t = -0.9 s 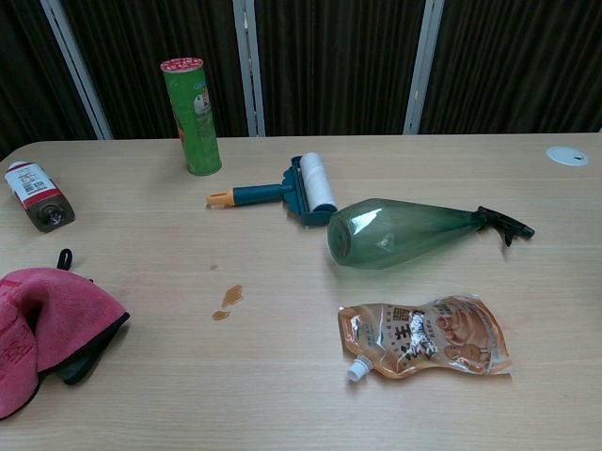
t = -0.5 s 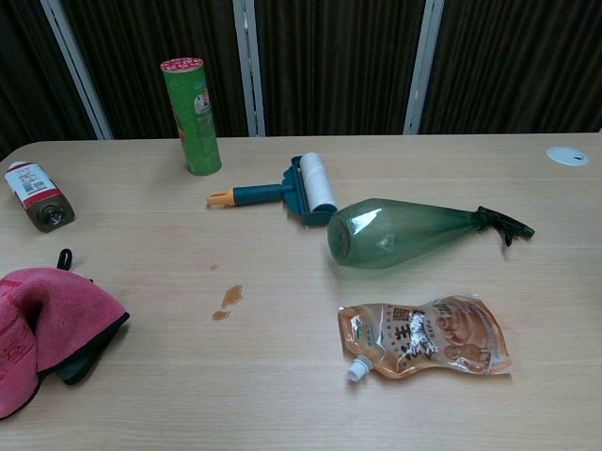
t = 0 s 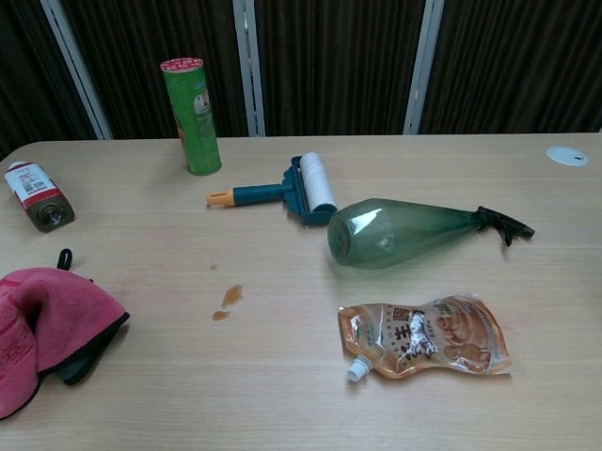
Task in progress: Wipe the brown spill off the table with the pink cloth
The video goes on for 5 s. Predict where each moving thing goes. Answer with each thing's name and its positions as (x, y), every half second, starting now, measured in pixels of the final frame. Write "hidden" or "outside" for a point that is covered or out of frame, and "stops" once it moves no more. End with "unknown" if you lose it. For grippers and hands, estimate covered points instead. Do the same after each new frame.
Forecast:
pink cloth with black trim: (47, 334) (47, 334) (60, 327) (118, 250) (252, 248) (249, 309) (185, 284) (122, 250) (223, 284) (267, 306) (199, 268)
robot's left hand: outside outside (25, 320) (91, 189) (239, 202) (243, 274) (171, 259) (107, 227) (229, 268) (291, 293) (197, 249)

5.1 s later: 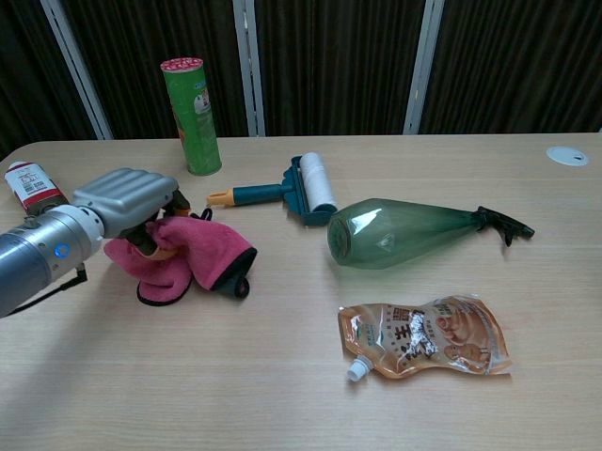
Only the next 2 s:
pink cloth with black trim: (181, 257) (150, 191) (113, 198) (114, 239) (115, 256)
robot's left hand: (177, 238) (139, 159) (114, 155) (60, 155) outside

